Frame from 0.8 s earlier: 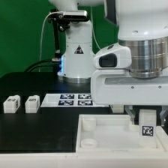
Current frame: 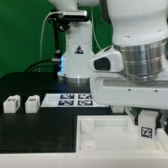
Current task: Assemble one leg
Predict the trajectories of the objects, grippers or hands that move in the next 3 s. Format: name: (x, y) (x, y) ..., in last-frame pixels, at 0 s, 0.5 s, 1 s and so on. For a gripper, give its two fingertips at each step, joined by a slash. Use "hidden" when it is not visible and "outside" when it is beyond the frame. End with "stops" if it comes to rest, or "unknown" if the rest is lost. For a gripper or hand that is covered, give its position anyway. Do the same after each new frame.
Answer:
white table leg with marker tags: (148, 129) (146, 128) (145, 128) (147, 128) (147, 128) (146, 129) (144, 129)
white square tabletop: (120, 134) (120, 134) (119, 134) (120, 134) (119, 133) (117, 133) (115, 133)
robot gripper: (137, 125)/(159, 128) (135, 125)/(157, 128) (134, 124)/(156, 128) (140, 124)/(154, 131) (143, 125)/(152, 134) (143, 126)/(148, 136) (143, 128)/(145, 139)

